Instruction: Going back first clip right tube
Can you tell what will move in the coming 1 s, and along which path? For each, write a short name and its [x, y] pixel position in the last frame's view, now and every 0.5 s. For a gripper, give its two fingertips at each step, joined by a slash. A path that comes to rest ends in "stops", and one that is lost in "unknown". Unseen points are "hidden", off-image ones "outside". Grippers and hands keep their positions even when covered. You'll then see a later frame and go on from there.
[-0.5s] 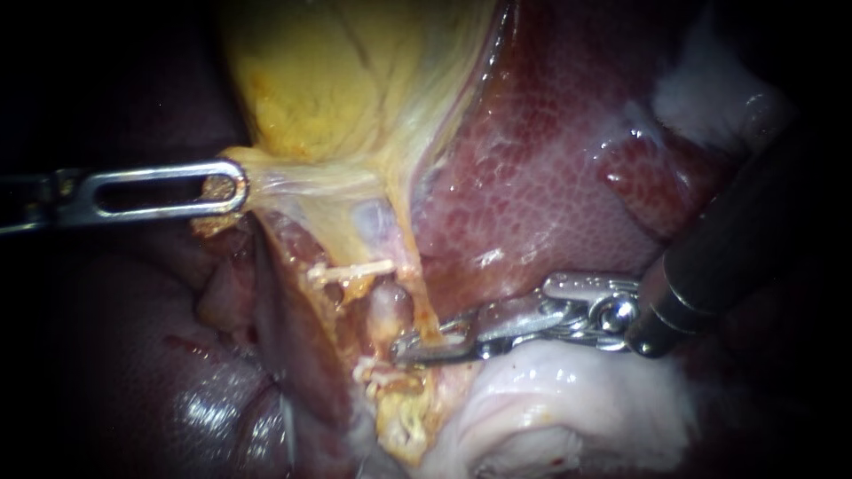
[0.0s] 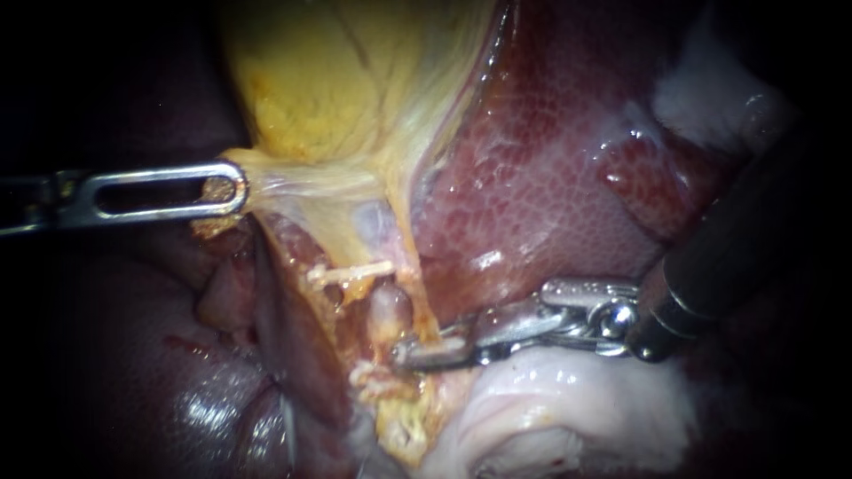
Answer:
right gripper: [395, 362]/[397, 350] [409, 367]/[410, 303] [484, 334]/[478, 257]

